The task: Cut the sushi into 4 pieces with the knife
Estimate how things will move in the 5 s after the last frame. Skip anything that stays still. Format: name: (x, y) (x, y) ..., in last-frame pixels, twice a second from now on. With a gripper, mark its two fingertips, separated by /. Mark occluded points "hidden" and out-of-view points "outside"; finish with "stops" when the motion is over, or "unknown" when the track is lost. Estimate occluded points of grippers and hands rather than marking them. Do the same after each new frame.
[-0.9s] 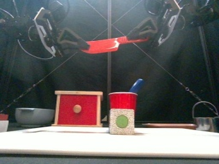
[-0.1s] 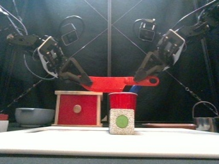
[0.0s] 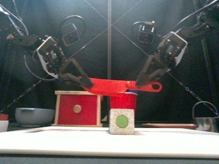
red plastic knife: (117, 87) (119, 91) (121, 97) (123, 104) (124, 111) (126, 118) (125, 116) (125, 101) (127, 98) (127, 105) (128, 114)
robot's left gripper: (84, 77)/(84, 76) (83, 83)/(83, 82) (83, 89)/(83, 89) (83, 94)/(82, 94) (82, 104)/(82, 104) (82, 117)/(82, 116) (86, 111)/(86, 111) (86, 88)/(86, 87) (84, 92)/(84, 92) (83, 96)/(83, 95) (81, 104)/(81, 104)
robot's right gripper: (140, 76)/(140, 76) (143, 79)/(143, 79) (145, 84)/(145, 84) (146, 89)/(146, 89) (149, 98)/(149, 99) (150, 107)/(150, 107) (146, 105)/(146, 106) (148, 84)/(147, 84) (150, 84)/(150, 85) (151, 89)/(151, 89) (154, 98)/(153, 98)

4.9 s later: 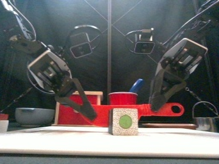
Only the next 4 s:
red plastic knife: (127, 114) (130, 119) (131, 119) (128, 116) (126, 100) (126, 95) (129, 106) (133, 115) (137, 121)
toy sushi roll: (124, 122) (124, 123) (124, 123) (124, 122) (124, 122) (124, 122) (124, 122) (126, 123) (128, 123)
robot's left gripper: (81, 102)/(81, 102) (79, 119)/(79, 118) (83, 119)/(83, 119) (87, 113)/(86, 113) (81, 90)/(81, 89) (79, 85)/(79, 84) (79, 97)/(78, 96) (75, 121)/(74, 121) (71, 122)/(70, 121)
robot's right gripper: (154, 97)/(154, 97) (156, 106)/(156, 106) (155, 106)/(155, 106) (152, 101)/(152, 101) (151, 82)/(150, 82) (152, 81)/(152, 82) (156, 93)/(156, 93) (160, 106)/(159, 106) (165, 105)/(164, 106)

